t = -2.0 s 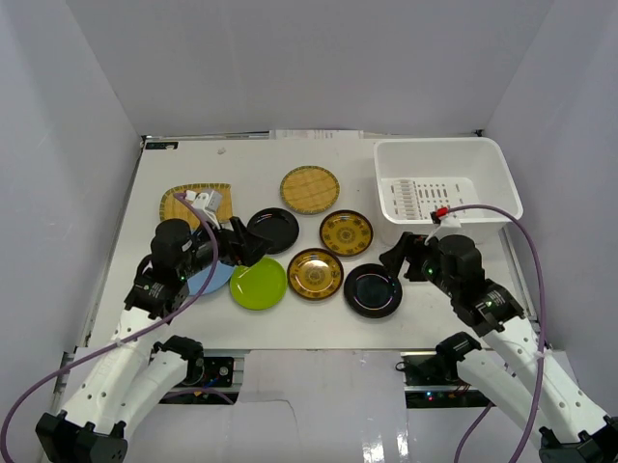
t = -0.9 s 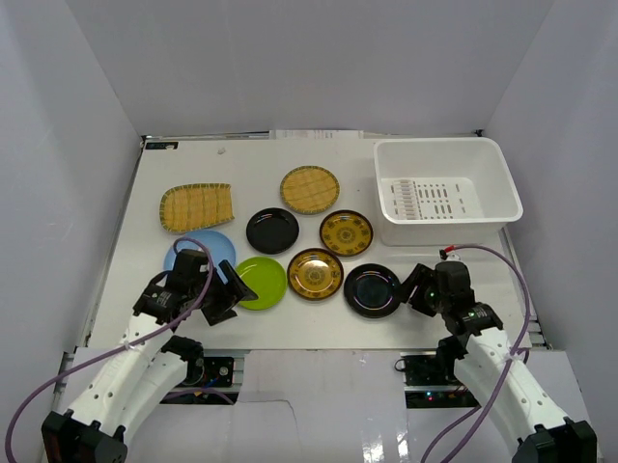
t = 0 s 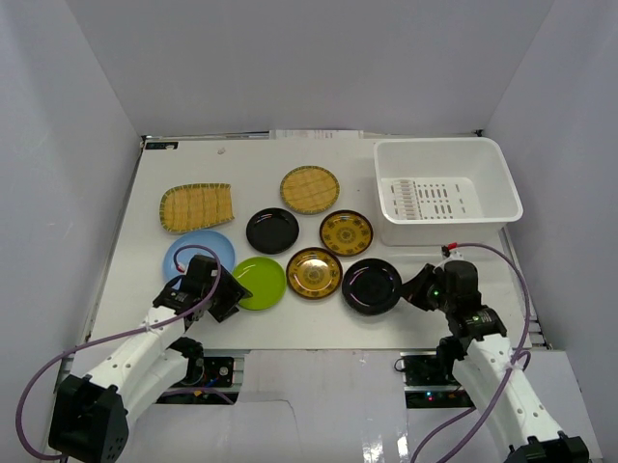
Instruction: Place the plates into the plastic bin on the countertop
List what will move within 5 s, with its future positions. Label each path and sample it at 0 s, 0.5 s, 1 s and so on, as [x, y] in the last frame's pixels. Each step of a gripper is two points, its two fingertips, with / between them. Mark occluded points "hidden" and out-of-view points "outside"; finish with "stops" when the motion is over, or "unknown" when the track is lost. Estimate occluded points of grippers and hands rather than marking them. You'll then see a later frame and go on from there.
glossy black plate: [372, 287] [366, 240] [421, 164] [420, 182] [414, 203] [418, 205] stops
green plate: [258, 283] [259, 281] [263, 281] [287, 235] [316, 179] [400, 170] [425, 190] [430, 203] stops
yellow patterned plate: [314, 273] [316, 273] [321, 275] [322, 275] [322, 275] [322, 275] [322, 275] [322, 275] [322, 275] [321, 276] [341, 251]
robot's left gripper: [237, 308]/[250, 294] [241, 301]/[244, 297] [242, 293]/[242, 293] [247, 247]/[247, 247] [290, 186]/[290, 186] [376, 173]/[376, 173] [398, 187]/[403, 186] [378, 176]/[401, 172] [259, 234]/[279, 228] [239, 263]/[256, 251] [248, 254]/[263, 243]
robot's right gripper: [397, 289]/[397, 289] [396, 236]/[396, 237] [448, 170]/[448, 170] [440, 201]/[442, 202] [431, 177]/[450, 185] [455, 151]/[455, 151] [438, 173]/[439, 173] [419, 195]/[421, 195] [356, 273]/[370, 275] [344, 278]/[354, 281] [344, 274]/[344, 274]

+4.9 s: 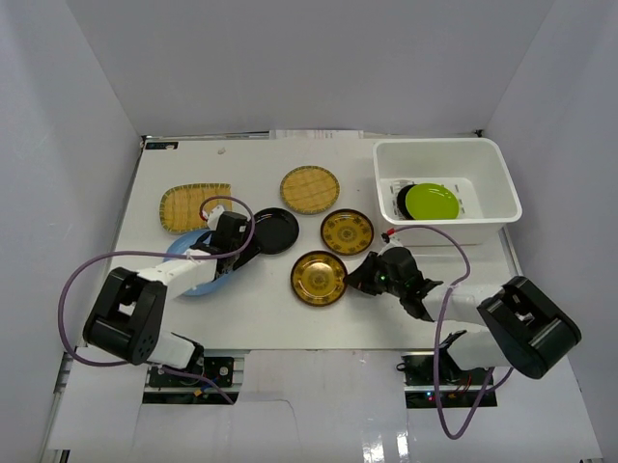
yellow patterned plate: [319, 278] [396, 185] [425, 173] [428, 198] [433, 203] [435, 200] [436, 198] hidden hidden hidden hidden
black plate: [272, 231] [277, 229] [280, 219] [330, 190] [402, 176] [413, 190] [423, 200] [434, 200] stops
yellow patterned plate: [347, 232] [347, 232] [347, 232] [347, 232] [347, 232] [347, 232] [347, 232] [347, 232] [345, 233] [338, 233] [335, 224]
robot's left gripper: [246, 256]/[262, 245] [254, 247]/[259, 244] [255, 235]/[256, 234] [298, 181]/[299, 181] [378, 172]/[380, 172] [400, 176]/[405, 175] [334, 163]/[359, 160] [252, 240]/[274, 232] [254, 255]/[275, 244] [257, 242]/[276, 230] [269, 225]/[285, 211]
robot's right gripper: [344, 278]/[344, 278] [388, 181]/[388, 181] [453, 187]/[453, 187] [434, 191]/[450, 199] [483, 131]/[493, 134] [455, 162]/[463, 164] [391, 229]/[398, 230] [360, 267]/[373, 274] [359, 253]/[368, 263] [355, 247]/[355, 247] [355, 238]/[355, 238]

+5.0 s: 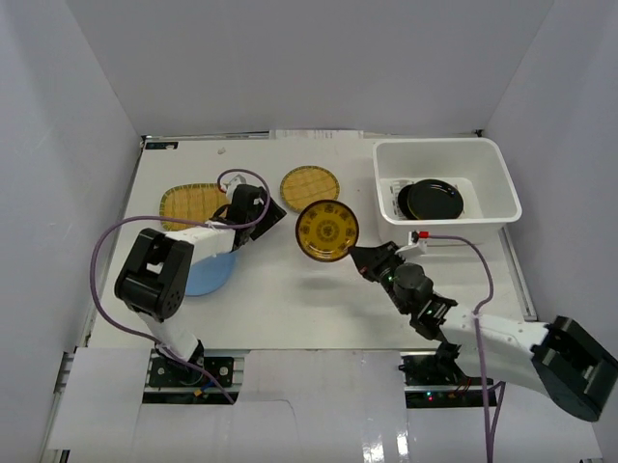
black plate: [434, 200] [434, 200] [438, 200] [439, 200] [439, 200] [439, 200] [444, 198] [448, 199] stops
yellow patterned plate: [327, 231] [418, 149] [412, 183] [407, 199] [406, 199] [406, 199] hidden hidden hidden hidden hidden
round woven bamboo plate: [310, 189] [310, 189] [310, 191] [315, 177] [351, 154] [406, 158] [413, 193] [412, 200] stops
blue plate: [199, 262] [199, 262] [199, 262] [199, 262] [199, 262] [199, 262] [199, 262] [199, 262] [199, 262] [198, 263] [256, 213]
robot's left gripper: [267, 226]/[284, 212] [281, 212]/[293, 200] [290, 199]/[290, 199] [282, 201]/[282, 201] [331, 150]/[331, 150] [379, 157]/[379, 157] [385, 168]/[407, 159] [307, 150]/[330, 138] [161, 228]/[175, 202] [154, 239]/[167, 214] [164, 234]/[176, 214]
robot's right gripper: [351, 246]/[351, 246] [444, 167]/[444, 167] [437, 193]/[446, 198] [437, 178]/[453, 186] [454, 145]/[454, 146] [455, 127]/[455, 127] [439, 145]/[441, 145] [346, 170]/[354, 169] [249, 247]/[266, 242] [224, 257]/[239, 254] [260, 266]/[260, 266]

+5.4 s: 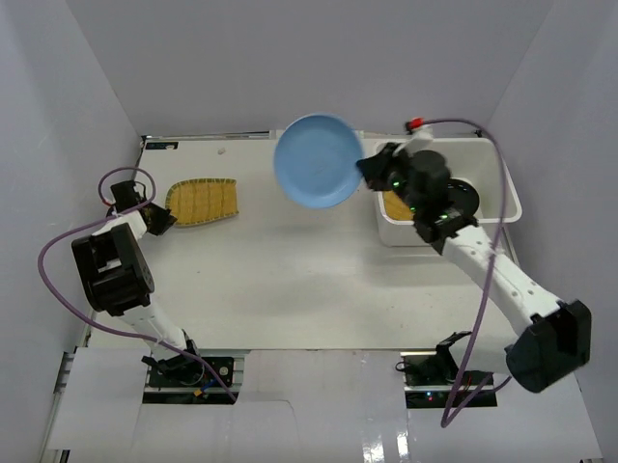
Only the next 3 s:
blue plate: [319, 160] [391, 161] [415, 194] stops
oblong woven bamboo plate: [202, 201] [264, 177] [340, 152] [407, 167] [432, 183] [423, 190] [419, 191]
robot's left gripper: [173, 221]/[173, 221] [202, 199]/[202, 199] [290, 152]/[290, 152] [378, 153]/[378, 153] [399, 174]/[400, 173] [389, 163]/[414, 154] [337, 139]/[365, 145]
robot's right gripper: [359, 162]/[359, 162] [465, 179]/[465, 179] [444, 183]/[467, 192] [520, 106]/[520, 106] [482, 137]/[482, 137] [470, 152]/[478, 156] [445, 160]/[470, 165]

